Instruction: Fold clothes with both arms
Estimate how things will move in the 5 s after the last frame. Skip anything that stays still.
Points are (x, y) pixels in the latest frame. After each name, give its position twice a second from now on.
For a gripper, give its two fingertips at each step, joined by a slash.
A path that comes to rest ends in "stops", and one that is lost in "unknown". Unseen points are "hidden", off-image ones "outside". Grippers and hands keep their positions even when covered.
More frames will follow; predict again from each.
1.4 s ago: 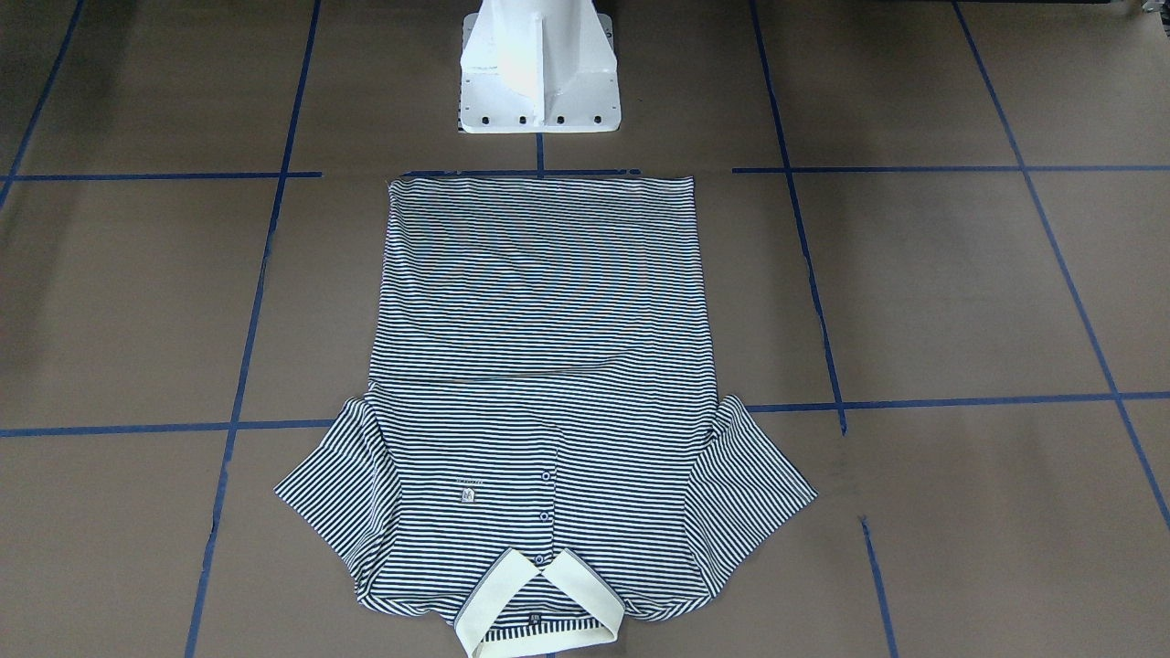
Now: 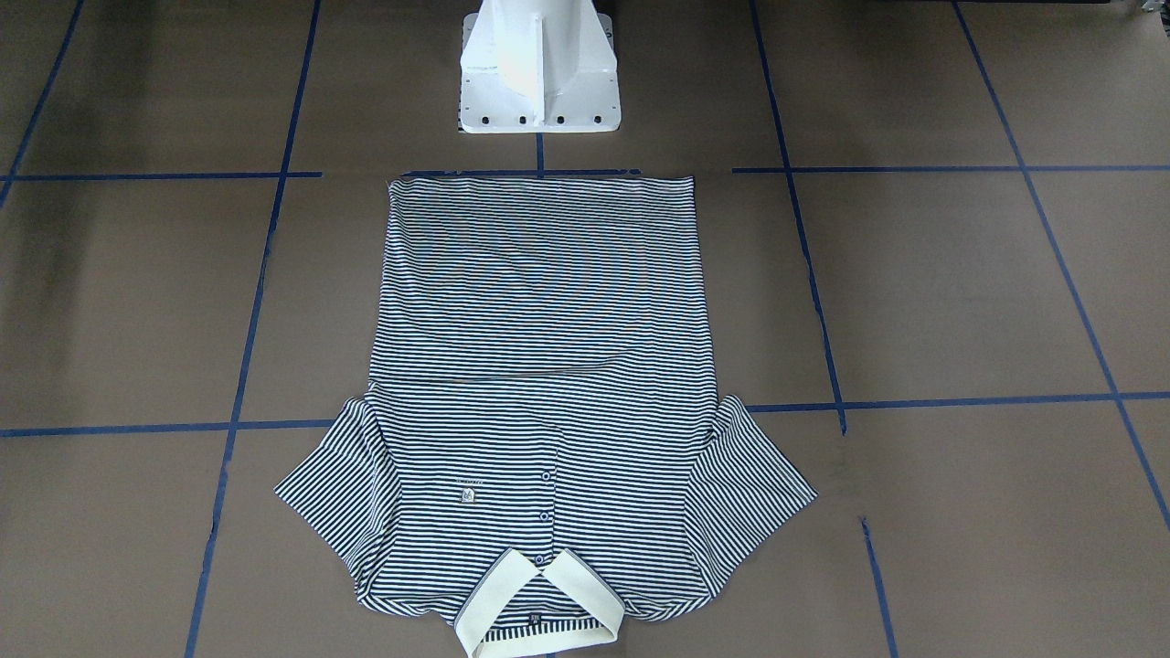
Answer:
robot's right gripper: outside outside (204, 453)/(131, 467) (271, 487)/(223, 491) (296, 490)/(263, 493) (297, 487)/(271, 489) (295, 489)/(268, 492) (291, 492)/(270, 493) (291, 499)/(291, 499) (335, 499)/(335, 499) (451, 482)/(451, 482)

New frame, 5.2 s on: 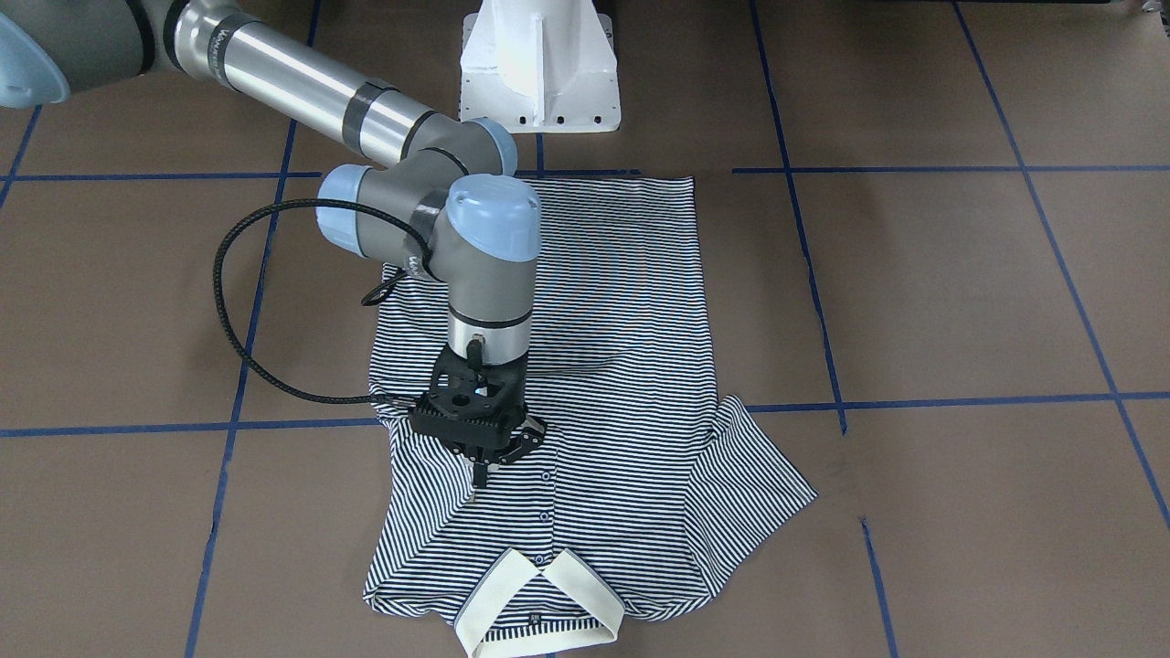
robot's left gripper: outside outside outside (1156, 412)/(1068, 367) (987, 451)/(918, 435) (874, 495)/(825, 493) (843, 503)/(801, 502) (831, 501)/(796, 499) (829, 503)/(801, 501) (818, 504)/(798, 503) (802, 503)/(801, 503)
robot's right gripper: (483, 482)/(483, 482) (512, 468)/(511, 468) (517, 484)/(454, 483) (334, 496)/(240, 517) (183, 466)/(85, 500) (175, 463)/(76, 497) (171, 464)/(73, 497) (163, 464)/(65, 496) stops

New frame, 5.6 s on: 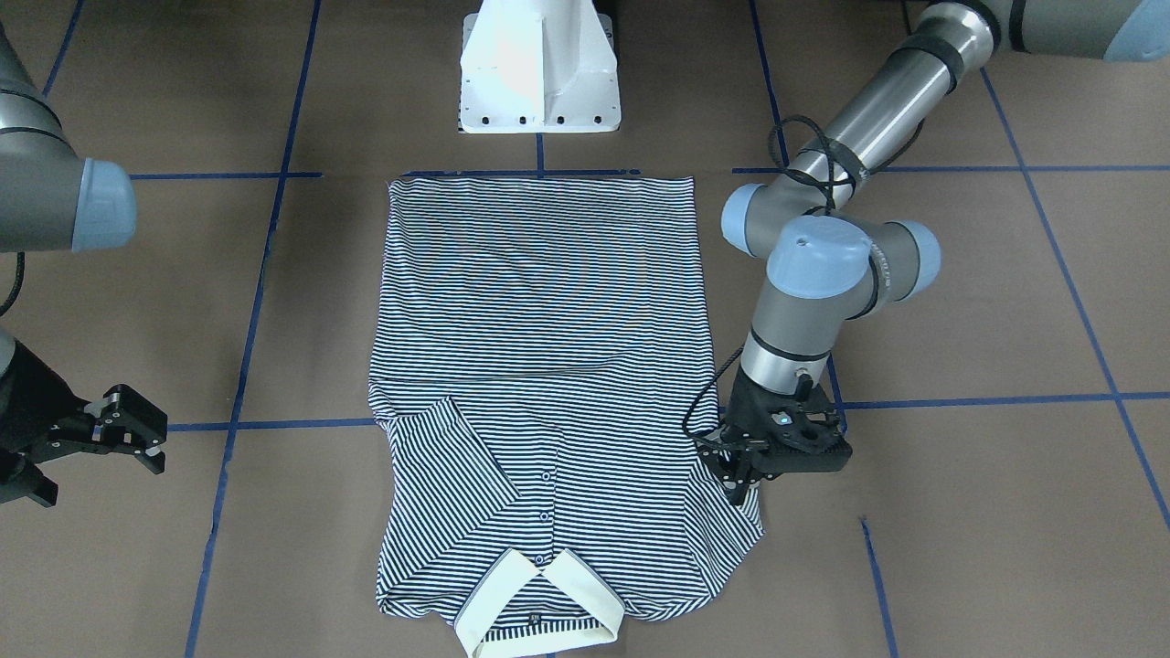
robot's left gripper: (736, 499)/(735, 499) (645, 488)/(644, 488) (632, 485)/(613, 486) (662, 425)/(589, 416) (674, 301)/(603, 283) (694, 219)/(634, 205) (705, 193)/(669, 191) (704, 182)/(674, 181) (695, 178)/(671, 177) stops
robot's right gripper: (160, 467)/(61, 497) (165, 466)/(67, 496) (181, 463)/(85, 492) (285, 409)/(200, 426) (396, 268)/(328, 276) (434, 180)/(380, 183) (440, 166)/(391, 169) stops

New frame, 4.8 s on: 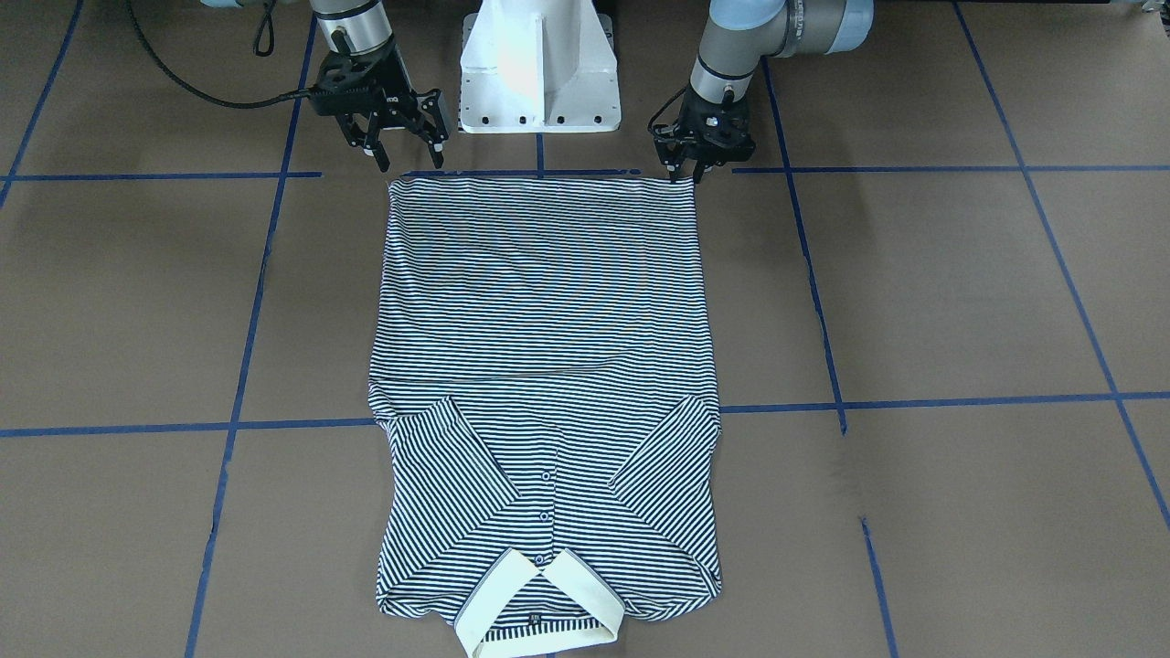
striped polo shirt: (545, 408) (545, 408) (545, 408) (545, 408) (545, 408) (545, 408) (545, 408) (544, 402) (537, 370) (530, 338) (529, 336)
robot's left gripper: (693, 182)/(672, 181) (685, 185)/(679, 184) (682, 185)/(681, 185) (677, 184)/(676, 184) (677, 184)/(675, 184) (677, 184)/(676, 184) (677, 184)/(676, 184) (674, 173)/(673, 172) (680, 72)/(678, 72) (693, 59)/(692, 59) (699, 176)/(697, 176)
robot's right gripper: (441, 166)/(391, 169) (441, 166)/(391, 169) (441, 167)/(400, 168) (428, 179)/(396, 176) (422, 187)/(390, 184) (418, 194)/(389, 191) (405, 196)/(404, 196) (397, 192)/(395, 191) (356, 90)/(354, 90) (344, 61)/(342, 61) (353, 172)/(351, 172)

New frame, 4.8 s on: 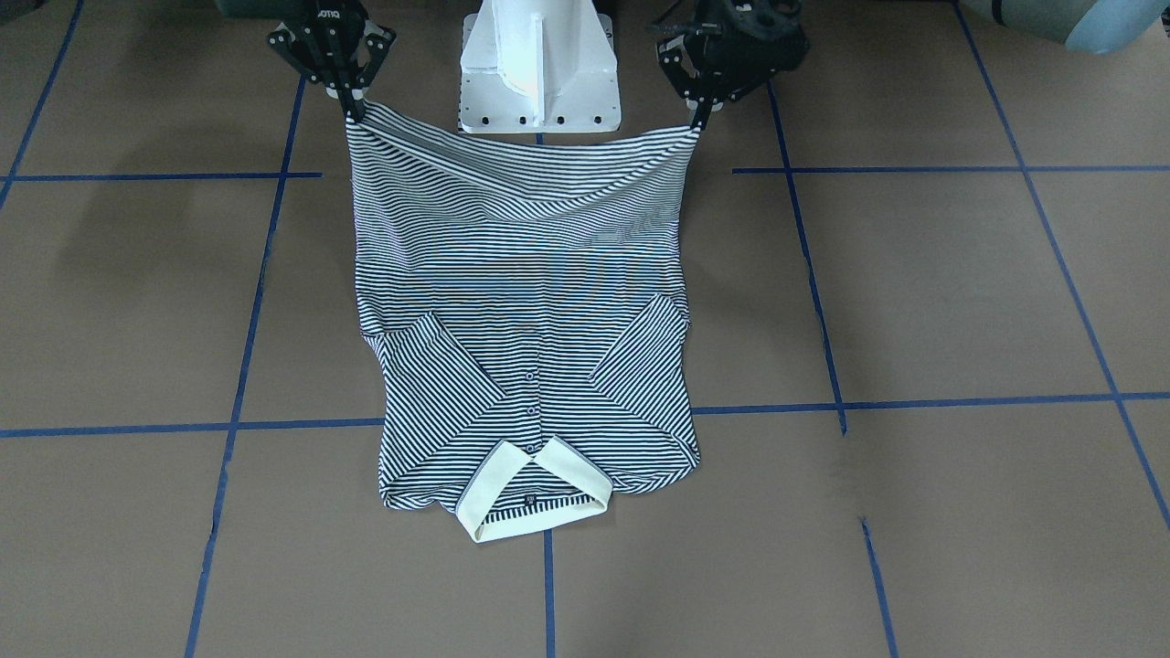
striped polo shirt: (526, 320) (532, 356) (537, 390) stops
robot's left gripper: (696, 126)/(695, 126) (706, 239)/(704, 239) (718, 364)/(716, 364) (741, 433)/(739, 433) (749, 439)/(731, 439) (775, 411)/(707, 405) (742, 320)/(678, 310) (699, 294)/(663, 291) (696, 299)/(666, 297) (686, 296)/(663, 295) (674, 293)/(673, 293)
robot's right gripper: (359, 117)/(357, 117) (361, 270)/(359, 270) (373, 424)/(371, 424) (349, 473)/(347, 473) (350, 475)/(347, 475) (337, 481)/(272, 482) (284, 463)/(199, 474) stops

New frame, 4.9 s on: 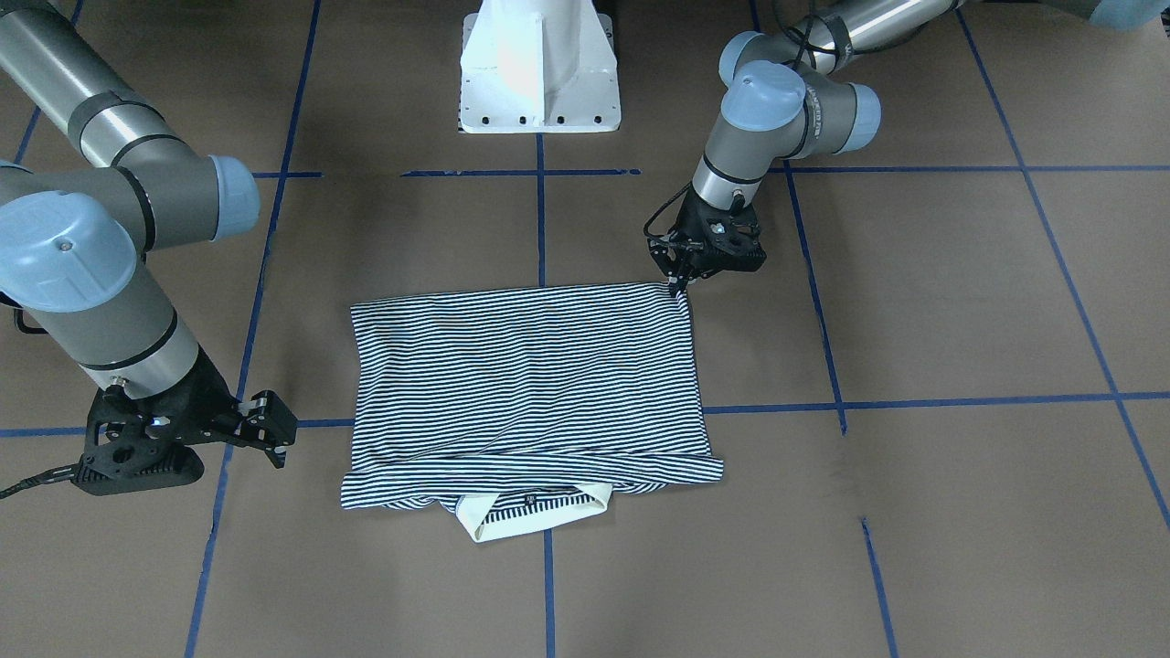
striped polo shirt: (530, 397) (561, 406) (597, 419) (696, 468) (711, 471) (726, 475) (737, 477) (738, 477) (738, 477) (713, 469) (664, 454)
robot's left gripper: (674, 294)/(673, 294) (702, 306)/(701, 306) (808, 398)/(807, 398) (891, 544)/(890, 544) (964, 562)/(938, 559) (1008, 556)/(928, 540) (1010, 553)/(926, 536) stops
robot's right gripper: (281, 461)/(195, 472) (284, 460)/(198, 471) (289, 458)/(205, 469) (293, 456)/(209, 467) (337, 451)/(255, 459) (503, 486)/(435, 477) (613, 501)/(559, 487) (614, 503)/(561, 489) (607, 502)/(564, 491) (592, 496)/(590, 495) (551, 461)/(550, 460)

